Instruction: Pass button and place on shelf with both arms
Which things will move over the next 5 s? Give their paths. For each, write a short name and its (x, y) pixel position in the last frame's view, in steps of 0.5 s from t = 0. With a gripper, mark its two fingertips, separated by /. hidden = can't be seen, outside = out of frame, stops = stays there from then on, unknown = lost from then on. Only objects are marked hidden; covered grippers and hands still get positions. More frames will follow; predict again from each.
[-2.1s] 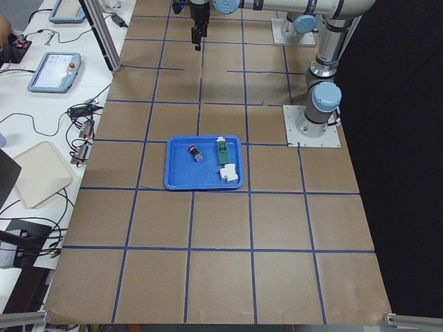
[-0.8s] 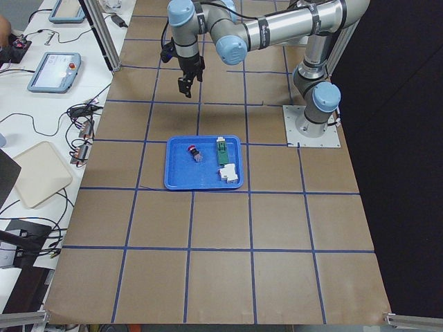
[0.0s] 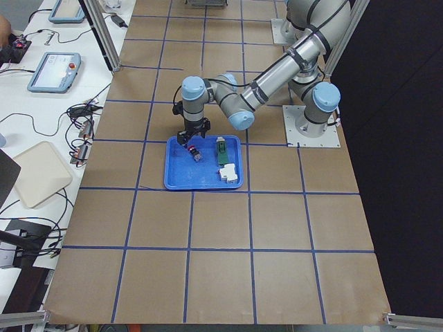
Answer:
red and black push button: (195, 153) (195, 153) (195, 150) (188, 120) (183, 88) (186, 50) hidden hidden hidden hidden hidden
black two-finger gripper: (185, 147)/(204, 138) (189, 153)/(203, 146) (192, 156)/(202, 151) (185, 124)/(193, 120) (179, 90)/(187, 88) (184, 49)/(190, 48) outside outside outside outside outside

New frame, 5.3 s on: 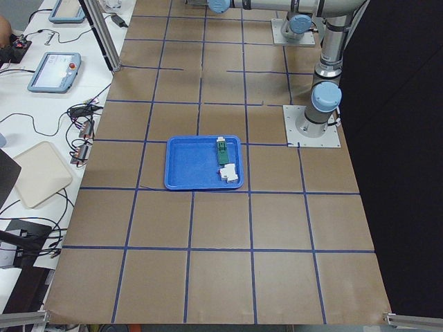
black two-finger gripper: outside outside outside outside outside outside (191, 31)/(212, 28) (191, 40)/(209, 33) (192, 49)/(205, 39) (195, 50)/(204, 38) (199, 51)/(203, 38)

